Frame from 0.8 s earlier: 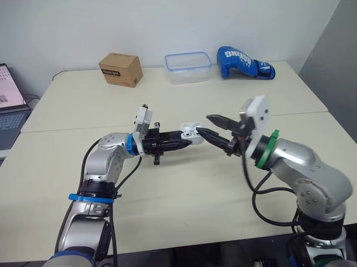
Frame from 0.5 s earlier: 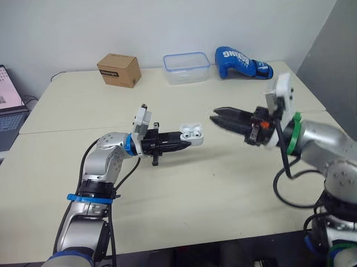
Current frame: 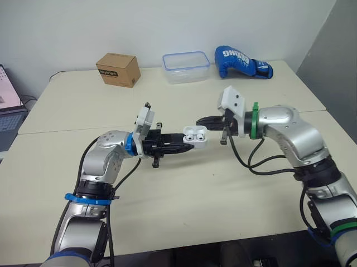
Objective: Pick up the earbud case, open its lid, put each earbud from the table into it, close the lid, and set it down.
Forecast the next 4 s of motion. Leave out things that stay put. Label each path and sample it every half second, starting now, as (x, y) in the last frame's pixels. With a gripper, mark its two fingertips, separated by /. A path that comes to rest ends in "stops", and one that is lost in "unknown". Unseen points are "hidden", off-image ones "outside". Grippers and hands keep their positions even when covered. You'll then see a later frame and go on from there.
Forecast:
white earbud case: (195, 137) (195, 139) (194, 141) (193, 142) (195, 141) (200, 145) (199, 151) (196, 151) (194, 151)
left gripper: (194, 146)/(191, 136) (194, 149)/(191, 139) (193, 149)/(190, 139) (192, 148)/(190, 139) (195, 146)/(192, 138) (201, 147)/(198, 143) (197, 154)/(194, 150) (183, 158)/(176, 152) (170, 162)/(159, 154)
right gripper: (196, 123)/(197, 121) (188, 125)/(189, 123) (187, 128)/(188, 126) (191, 131)/(191, 129) (201, 131)/(202, 129) (223, 138)/(225, 136) (222, 150)/(223, 148) (221, 152)/(222, 150) (220, 155)/(221, 153)

